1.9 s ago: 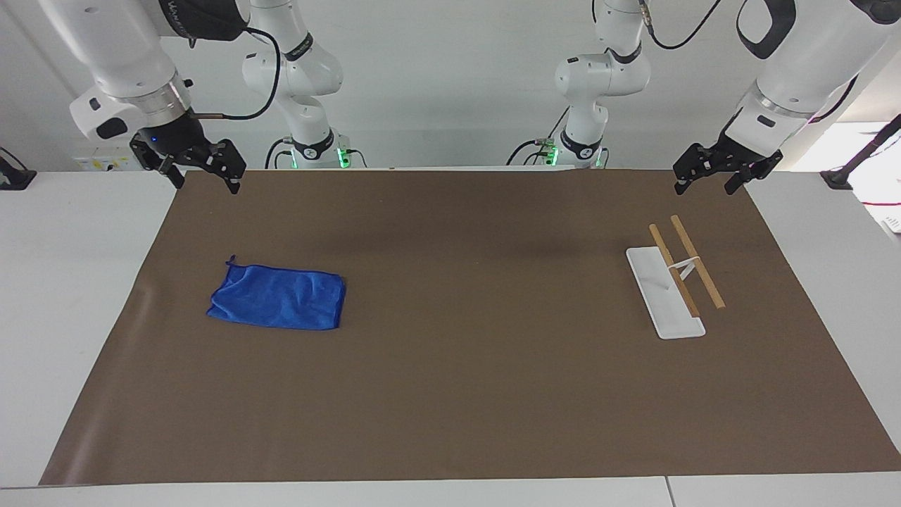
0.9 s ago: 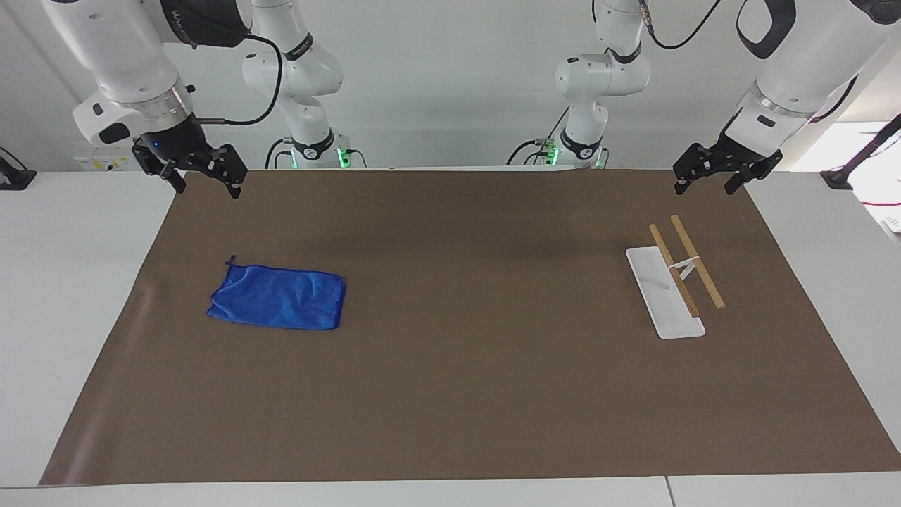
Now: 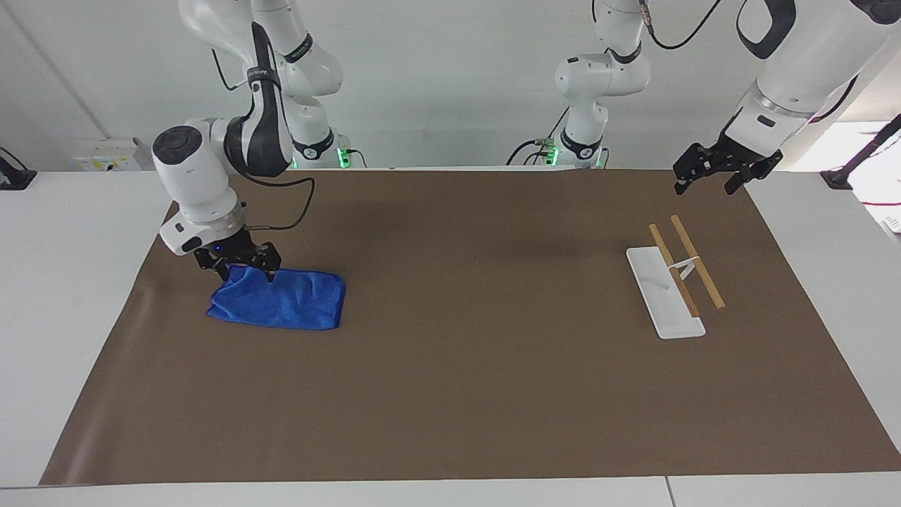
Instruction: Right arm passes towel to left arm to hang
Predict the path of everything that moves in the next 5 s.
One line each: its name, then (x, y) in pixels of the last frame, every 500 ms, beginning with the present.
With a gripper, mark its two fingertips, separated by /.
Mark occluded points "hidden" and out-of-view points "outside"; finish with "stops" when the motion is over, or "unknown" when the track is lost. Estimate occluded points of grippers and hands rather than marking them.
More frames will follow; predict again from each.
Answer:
blue towel: (277, 297) (277, 297) (277, 297) (276, 299) (289, 299) (325, 292) (424, 273) (509, 247) (563, 219) (586, 205) (587, 204)
robot's left gripper: (681, 190)/(728, 190) (681, 190)/(728, 190) (681, 190)/(728, 190) (681, 190)/(728, 190) (681, 190)/(728, 190) (681, 190)/(728, 190) (672, 177)/(718, 178) (663, 181)/(706, 179) (637, 207)/(660, 190) (636, 221)/(634, 191) (630, 225)/(617, 189)
robot's right gripper: (228, 279)/(270, 280) (231, 292)/(269, 294) (237, 290)/(274, 292) (249, 293)/(265, 293) (259, 281)/(261, 281) (319, 264)/(321, 264) (427, 250)/(428, 250) (521, 220)/(522, 220) (561, 194)/(562, 194) (583, 182)/(584, 183) (586, 181)/(587, 181)

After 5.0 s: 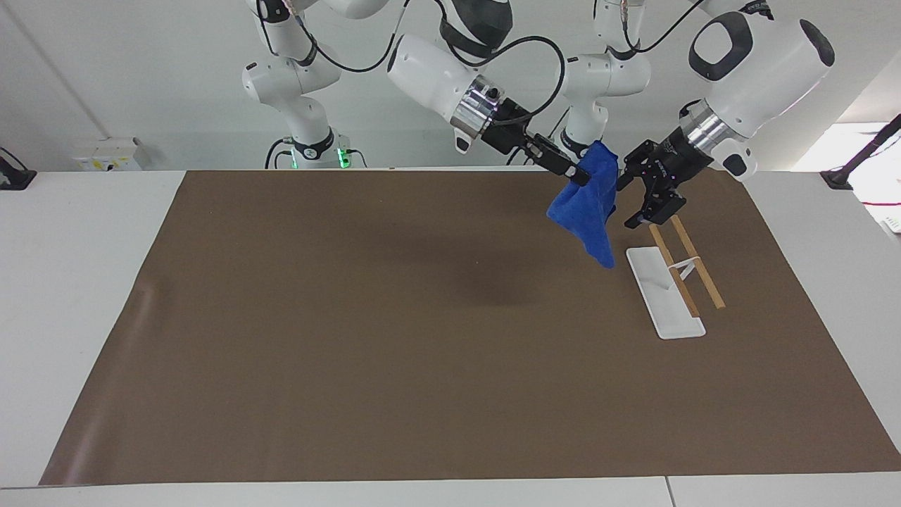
blue towel: (587, 204) (588, 204) (590, 204) (592, 205) (593, 213) (624, 230) (644, 248) (678, 252) (709, 255) (699, 261) (690, 267)
robot's left gripper: (630, 225)/(617, 189) (626, 232)/(604, 197) (613, 232)/(600, 213) (613, 226)/(612, 225) (628, 227)/(627, 225) (654, 229)/(653, 228) (679, 233)/(678, 232) (713, 236)/(712, 235) (766, 233)/(764, 232) (751, 239)/(749, 238) (730, 240)/(729, 239)
robot's right gripper: (586, 181)/(587, 181) (587, 181)/(587, 181) (588, 179)/(588, 180) (588, 180)/(588, 180) (587, 181)/(587, 181) (528, 222)/(535, 222) (399, 275)/(433, 269) (300, 258)/(345, 259) (221, 203)/(271, 209) (188, 183)/(239, 190) (190, 180)/(243, 186)

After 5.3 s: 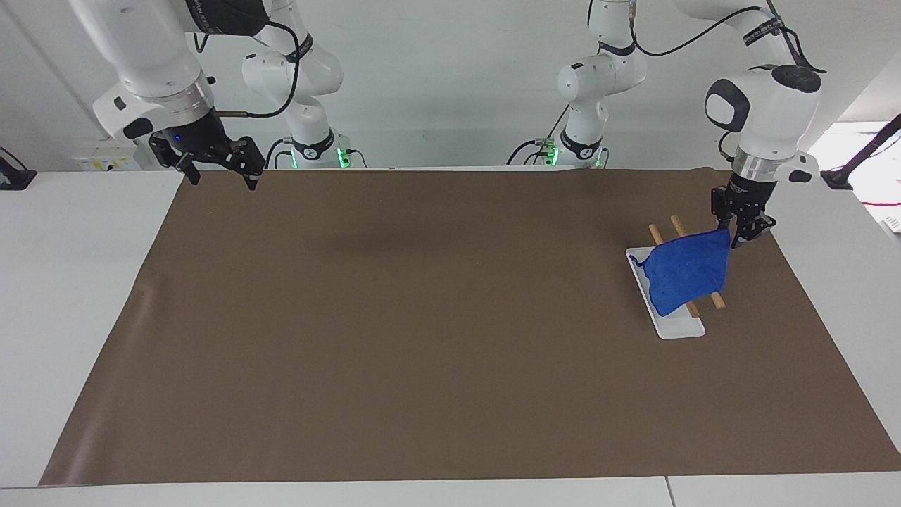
robot's left gripper: (736, 244)/(723, 234) (761, 245)/(737, 218) (731, 245)/(739, 219) (713, 223)/(749, 209) (700, 200)/(744, 194) (678, 198)/(724, 197) (677, 190)/(723, 190) stops

